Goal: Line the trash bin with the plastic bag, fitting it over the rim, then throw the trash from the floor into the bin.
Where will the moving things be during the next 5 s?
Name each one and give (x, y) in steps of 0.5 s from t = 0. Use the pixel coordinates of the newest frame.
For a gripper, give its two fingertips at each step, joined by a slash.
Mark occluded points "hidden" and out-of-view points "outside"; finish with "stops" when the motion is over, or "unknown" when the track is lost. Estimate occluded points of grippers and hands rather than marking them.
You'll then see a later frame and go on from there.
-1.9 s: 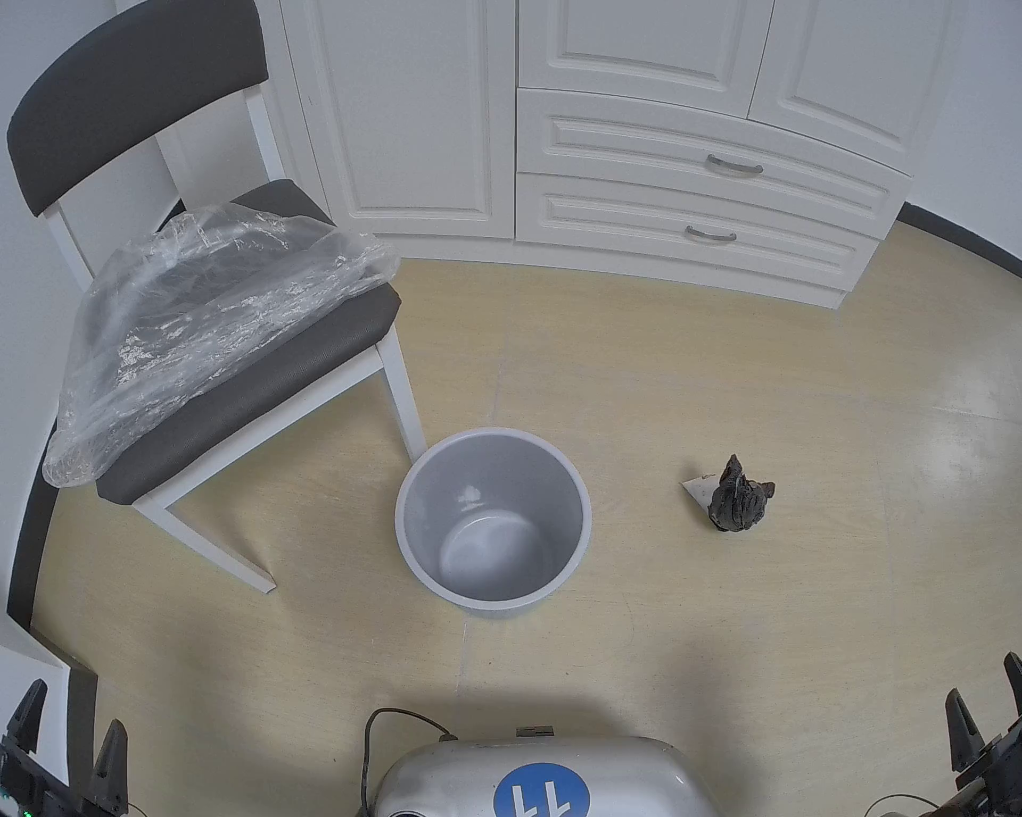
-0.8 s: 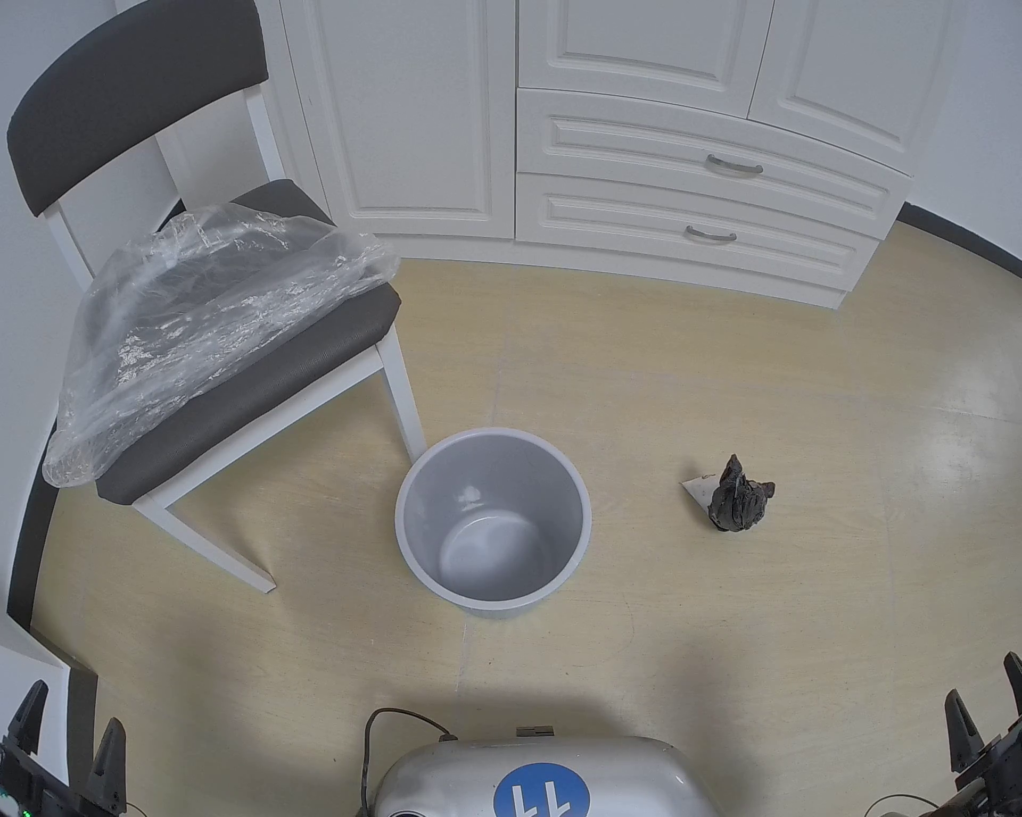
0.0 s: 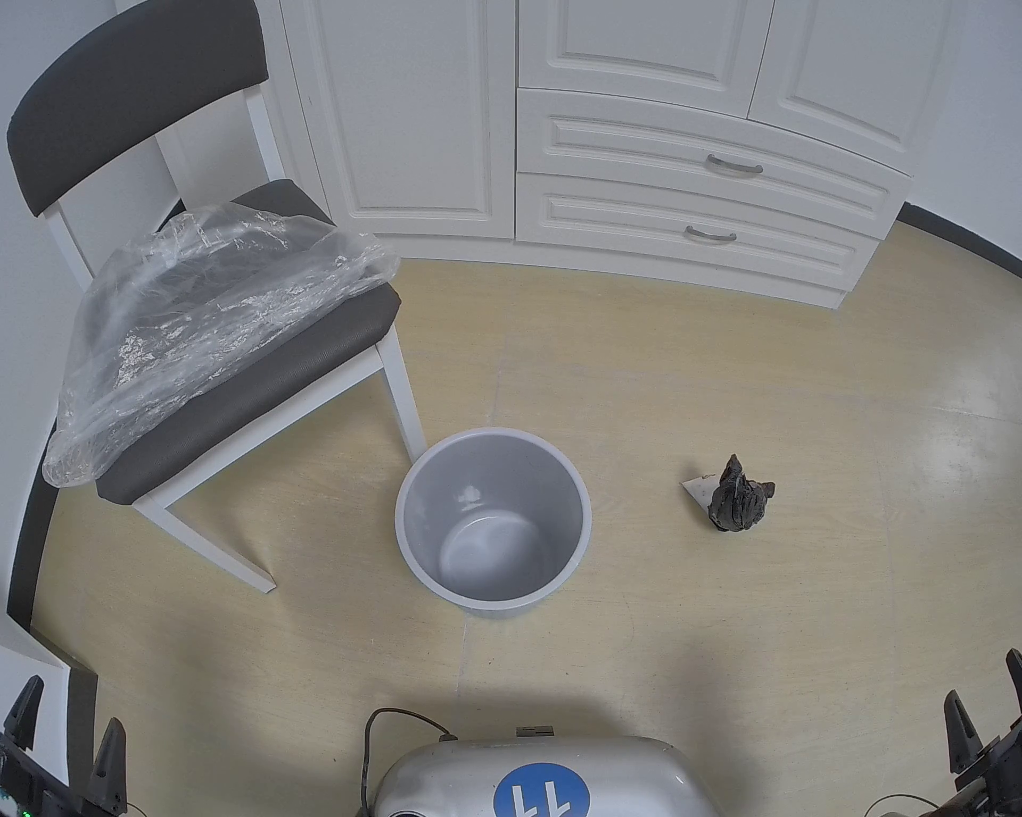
robot's left gripper: (41, 681)/(115, 719) (23, 659)/(91, 710) outside/(59, 667) outside/(51, 626) outside/(47, 577) outside/(49, 564) (10, 490)/(79, 532) outside/(54, 511) outside/(50, 494) (6, 475)/(55, 482) (13, 469)/(59, 467)
robot's right gripper: (953, 693)/(1010, 654) (991, 659)/outside (1006, 606)/outside (1011, 515)/outside (971, 432)/outside (925, 409)/(978, 392) (914, 376)/(972, 372) (909, 370)/(968, 368) (918, 359)/(975, 361) (924, 349)/(978, 356) (930, 341)/(983, 350)

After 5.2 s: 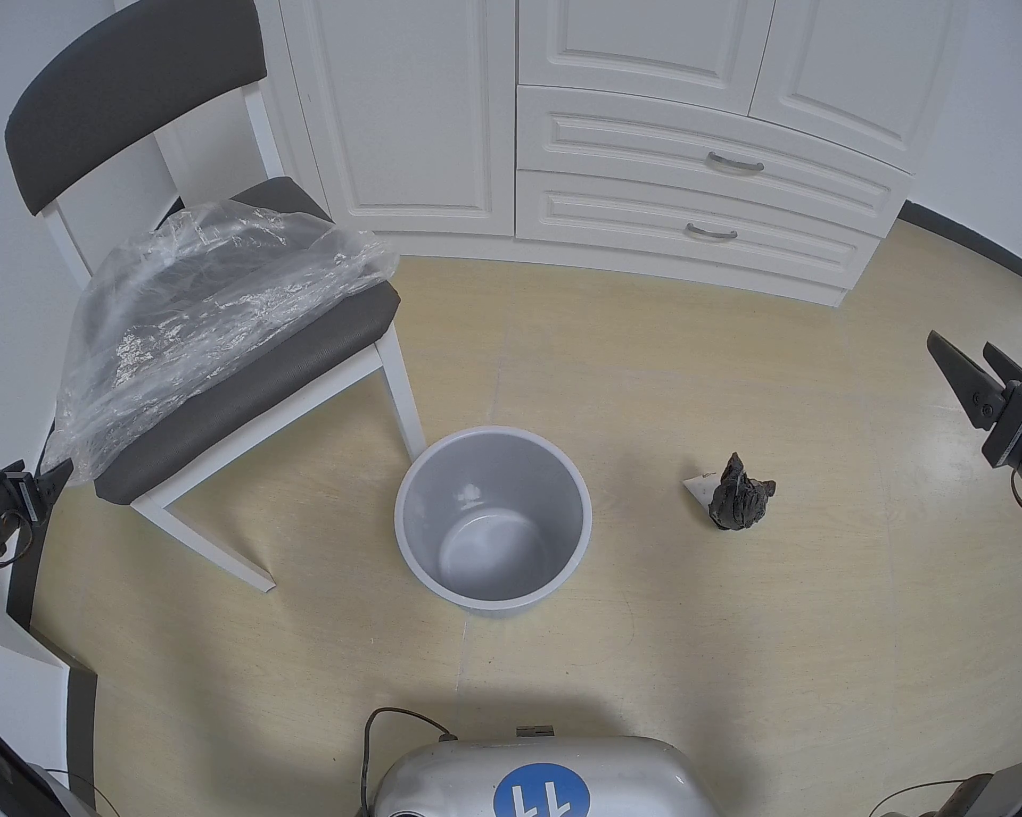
clear plastic bag: (201, 316) (203, 314) (205, 312) (209, 310) (217, 310) (227, 326) (245, 369) (267, 440) (288, 512) (291, 546) (334, 530)
robot's left gripper: (21, 468)/(67, 465) (25, 447)/(72, 446) (61, 438)/(65, 437) (64, 431)/(66, 431) (77, 426)/(80, 426) (100, 413)/(104, 414) (111, 438)/(114, 442) (105, 533)/(108, 540) (78, 440)/(80, 446) (161, 349)/(165, 353) (256, 381)/(261, 385)
robot's right gripper: (935, 337)/(987, 348) (946, 329)/(996, 342) (949, 334)/(998, 345) (959, 330)/(1005, 340) (958, 334)/(1005, 342) (948, 349)/(998, 350) (915, 377)/(970, 368) (869, 414)/(932, 395) (849, 428)/(917, 404) (843, 426)/(911, 402) (791, 461)/(868, 433)

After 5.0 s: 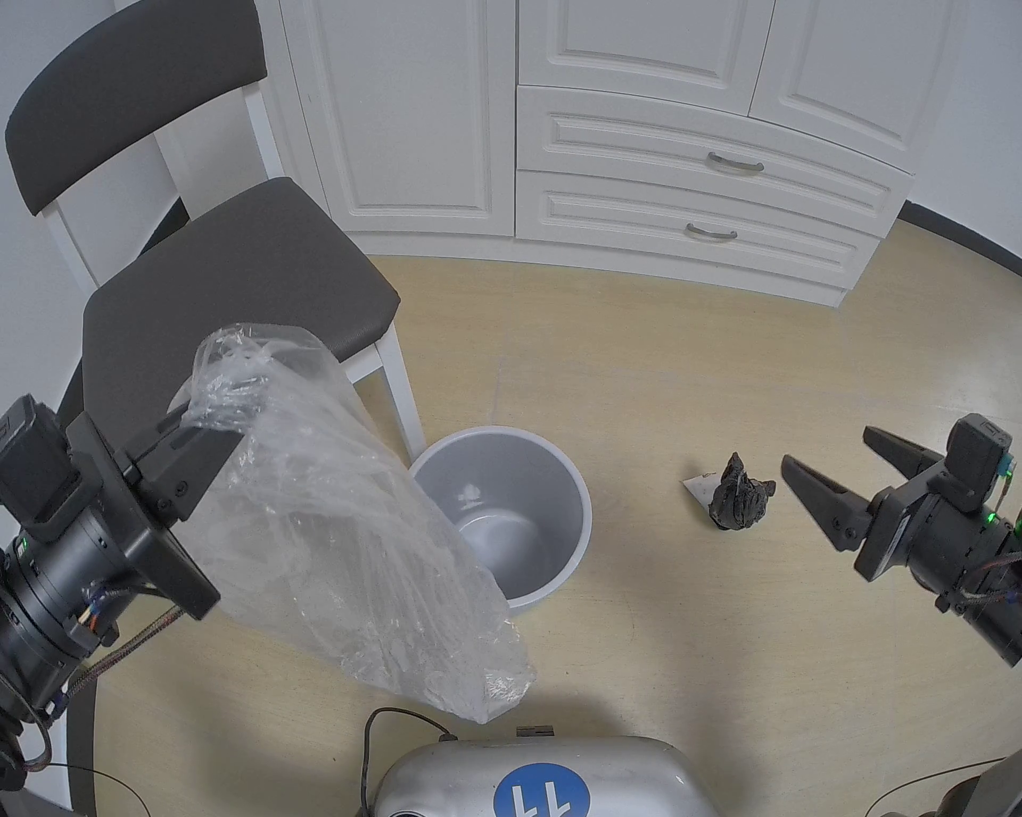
clear plastic bag: (334, 530) (345, 477) (331, 474) (318, 470) (306, 468) (303, 468) (300, 468) (298, 467) (296, 468) (293, 481) (308, 490)
robot's left gripper: (256, 381)/(261, 385) (194, 347)/(199, 350) (173, 327)/(177, 330) (162, 310)/(166, 313) stops
robot's right gripper: (791, 461)/(868, 433) (709, 543)/(792, 501) (648, 617)/(732, 570) (574, 613)/(660, 579) (534, 629)/(618, 600) (513, 659)/(594, 629) (507, 656)/(589, 628) (491, 635)/(574, 615) (484, 631)/(567, 614) (478, 641)/(561, 623) (518, 631)/(524, 630)

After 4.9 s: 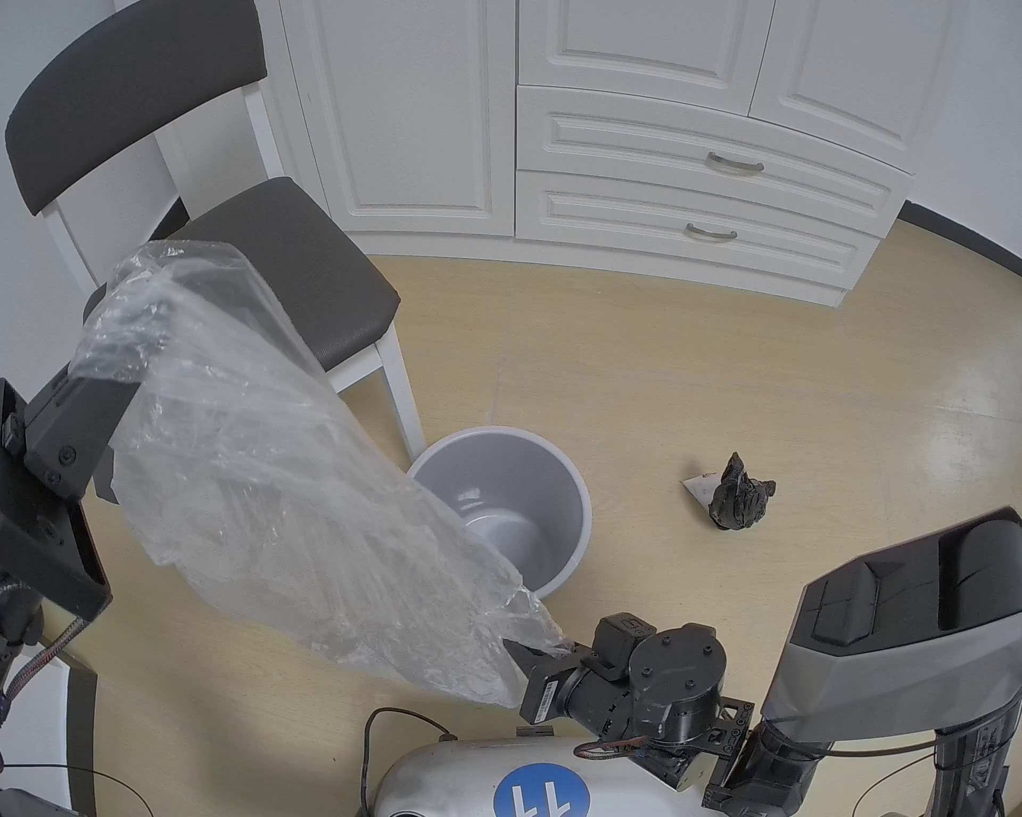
clear plastic bag: (297, 488) (352, 495) (407, 501) (496, 518) (565, 530) (552, 521) (528, 510) (524, 518) (516, 517) stops
robot's left gripper: (165, 309)/(168, 312) (176, 334)/(180, 338) (230, 406)/(235, 411) (331, 492)/(337, 497) (373, 522)/(379, 526) (374, 523)/(380, 527) (318, 478)/(323, 480) (302, 477)/(307, 480) (271, 470)/(275, 473) (265, 467)/(269, 469) (261, 468)/(265, 471)
robot's right gripper: (509, 636)/(532, 631) (548, 584)/(553, 583) (646, 522)/(650, 521) (750, 454)/(755, 453) (818, 425)/(821, 425) (753, 418)/(757, 418) (749, 450)/(753, 449) (764, 467)/(768, 466) (772, 463)/(776, 462) (783, 468)/(787, 466) (793, 457)/(797, 456)

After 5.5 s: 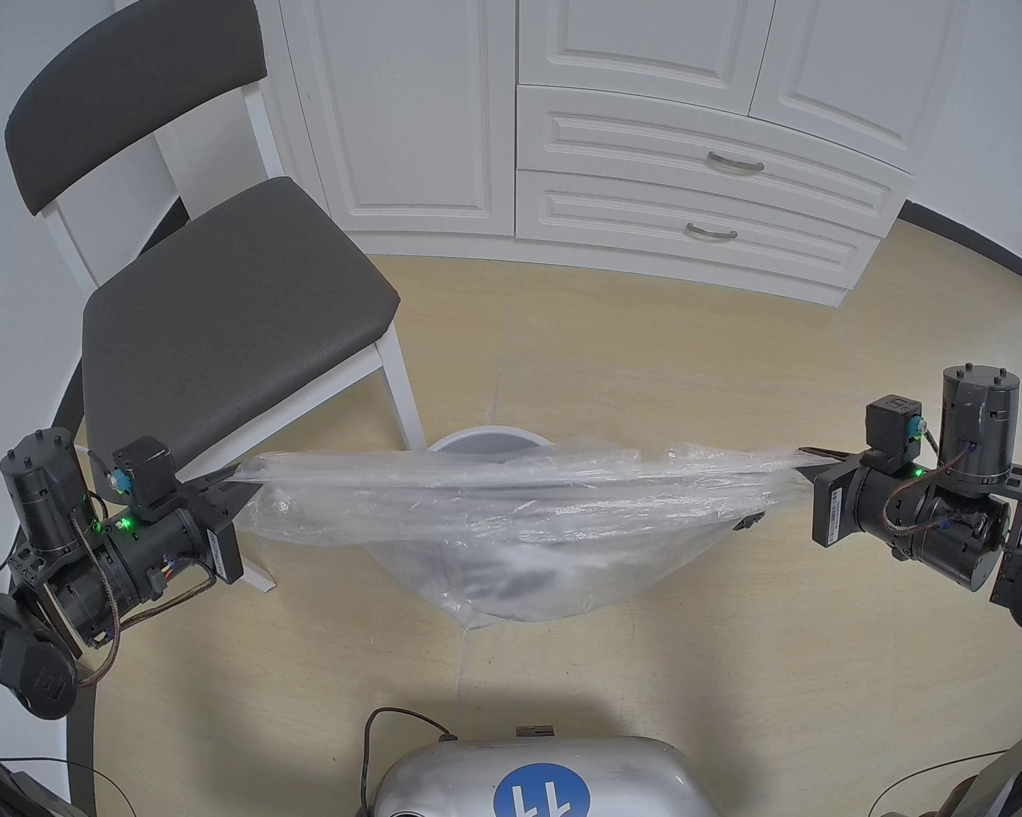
clear plastic bag: (513, 515) (511, 504) (513, 509) (515, 517) (507, 520) (503, 513) (506, 506) (516, 495) (535, 498) (517, 497) (498, 496)
robot's left gripper: (253, 466)/(258, 469) (242, 461)/(246, 463) (231, 456)/(235, 459) (251, 462)/(255, 464) (254, 461)/(258, 464) (230, 453)/(234, 455) (227, 452)/(231, 454) (244, 446)/(249, 448) (308, 438)/(312, 441) (356, 401)/(361, 402) (400, 428)/(406, 430)
robot's right gripper: (803, 455)/(807, 454) (813, 459)/(817, 458) (821, 462)/(825, 460) (804, 458)/(808, 456) (781, 466)/(786, 463) (801, 470)/(805, 467) (812, 469)/(816, 466) (807, 463)/(811, 461) (766, 437)/(771, 434) (664, 451)/(669, 449) (561, 467)/(567, 466)

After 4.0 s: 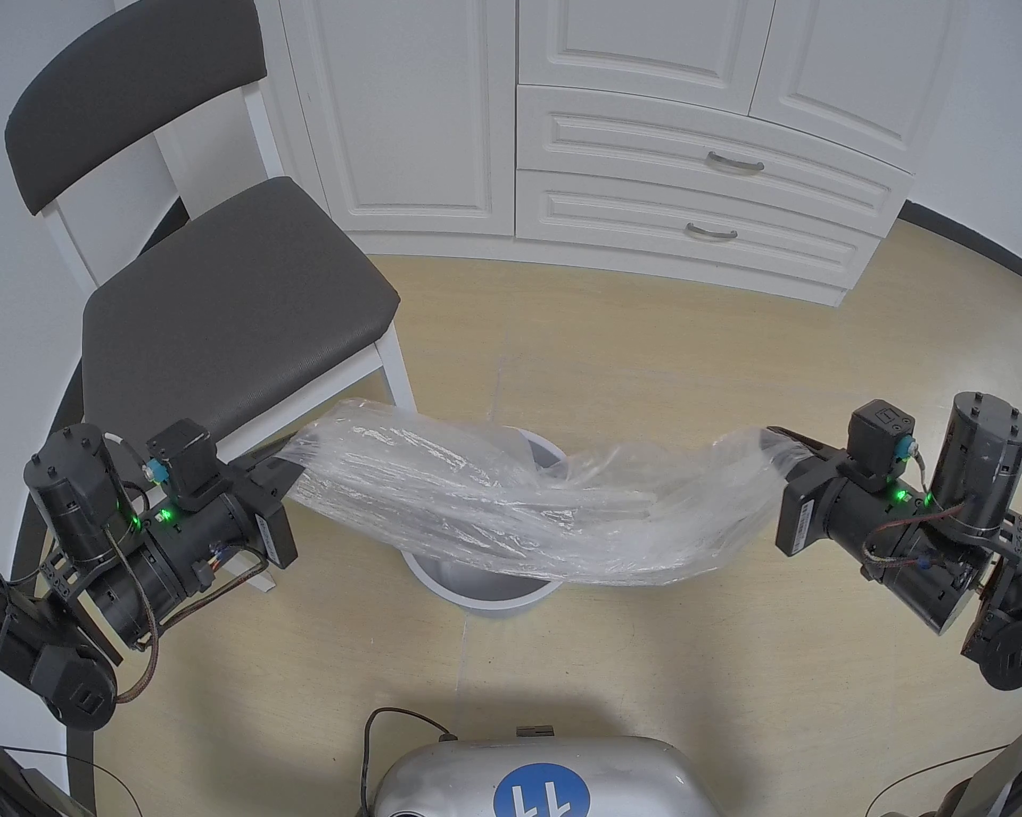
clear plastic bag: (535, 498) (517, 497) (498, 496) (489, 517) (487, 525) (482, 529) (477, 532) (473, 536) (489, 541) (507, 548) (518, 564)
robot's left gripper: (308, 438)/(312, 441) (356, 401)/(361, 402) (400, 428)/(406, 430) (412, 452)/(417, 454) (420, 463)/(425, 465) (418, 467)/(424, 468) (401, 467)/(405, 467) (378, 480)/(382, 480) (339, 487)/(343, 488) (332, 506)/(337, 508) (328, 534)/(333, 536)
robot's right gripper: (766, 437)/(771, 434) (664, 451)/(669, 449) (561, 467)/(567, 466) (516, 473)/(522, 473) (515, 464)/(519, 464) (520, 457)/(524, 457) (519, 461)/(523, 461) (551, 468)/(556, 467) (630, 488)/(634, 487) (693, 529)/(697, 526) (716, 547)/(719, 544)

